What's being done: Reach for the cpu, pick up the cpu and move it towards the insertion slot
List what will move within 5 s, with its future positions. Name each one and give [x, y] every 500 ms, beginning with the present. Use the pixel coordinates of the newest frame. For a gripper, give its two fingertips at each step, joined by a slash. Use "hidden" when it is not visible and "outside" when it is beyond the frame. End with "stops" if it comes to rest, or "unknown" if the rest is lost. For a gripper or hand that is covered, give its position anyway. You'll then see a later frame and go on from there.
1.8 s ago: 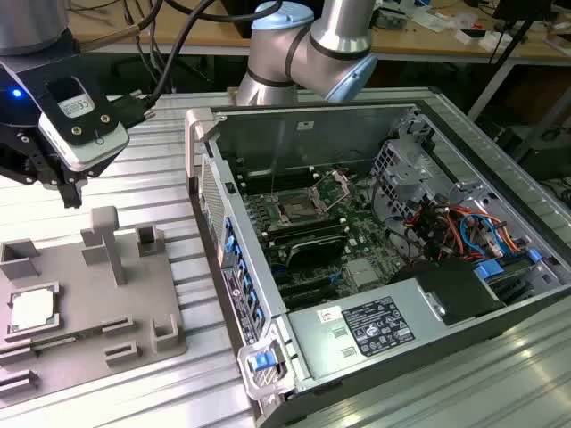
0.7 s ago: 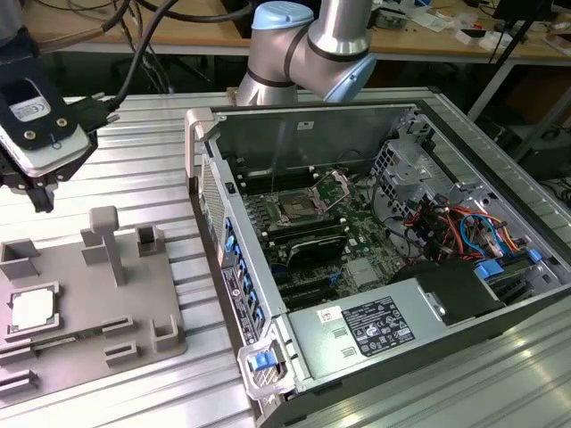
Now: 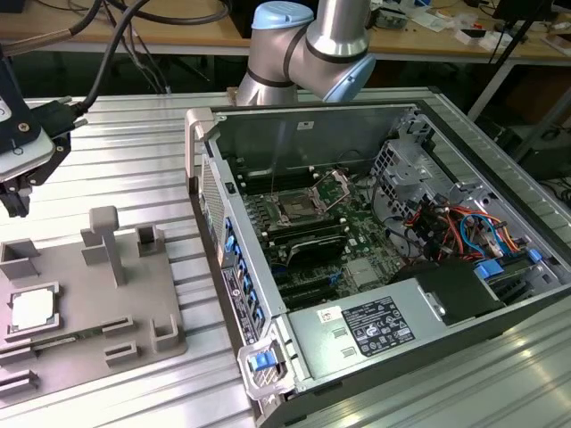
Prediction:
gripper: [25, 220]/[24, 220] [28, 219]/[21, 221] [36, 218]/[12, 222] [39, 217]/[0, 224] [28, 221]/outside [27, 221]/outside [31, 220]/outside stops

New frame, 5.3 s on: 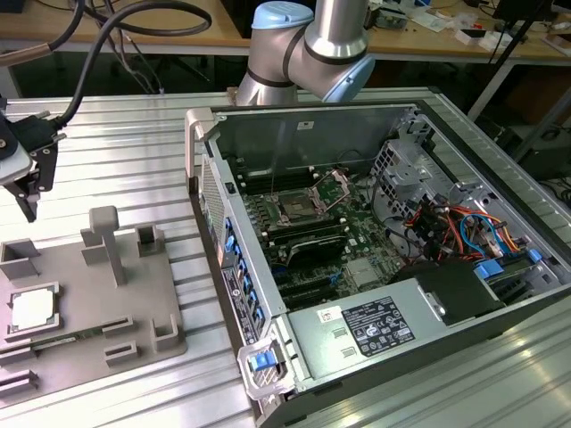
gripper: [34, 224]/outside [36, 227]/outside [37, 230]/outside [38, 232]/outside [39, 233]/outside [40, 235]/outside [41, 236]/outside [41, 237]/outside [42, 239]/outside stops

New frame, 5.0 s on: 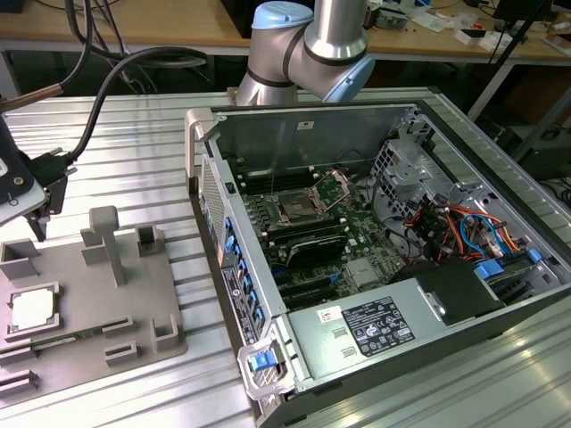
gripper: [44, 242]/outside [44, 244]/outside [46, 247]/[2, 255] [48, 254]/[4, 262] [48, 259]/[4, 267] [49, 261]/[5, 270] [49, 261]/[5, 270] [53, 262]/[2, 272] [50, 268]/outside [50, 273]/[1, 283] [51, 274]/[1, 285]

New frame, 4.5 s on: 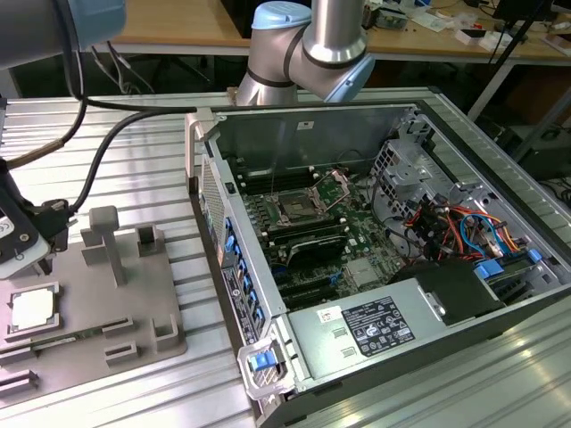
gripper: [50, 273]/[1, 283] [51, 274]/[1, 285] [51, 275]/[2, 285] [51, 276]/[2, 286] [51, 276]/[2, 286] [52, 277]/[3, 287] [53, 281]/[4, 291] [56, 289]/[9, 299] [57, 294]/[10, 304] stops

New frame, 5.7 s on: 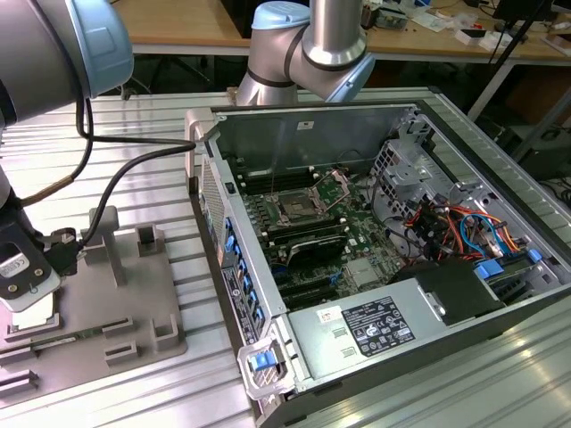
gripper: [60, 293]/[6, 305] [62, 297]/[9, 308] [62, 302]/[10, 314] [64, 305]/[13, 317] [64, 306]/[13, 318] [62, 307]/[17, 318] stops

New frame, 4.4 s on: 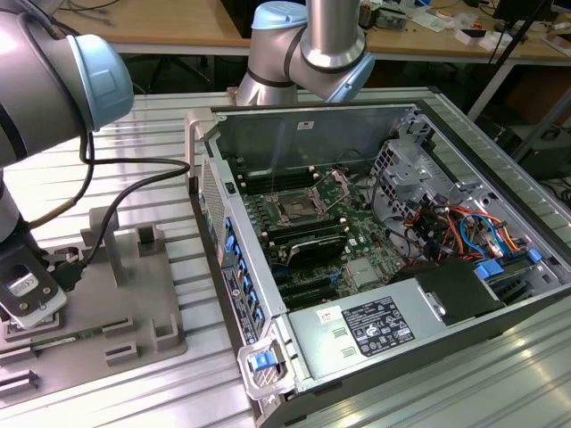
square silver CPU: [32, 309] [32, 308] [32, 307] [31, 306] [31, 305] [30, 304] [30, 304] [30, 303] [30, 302] [28, 300] [27, 298]

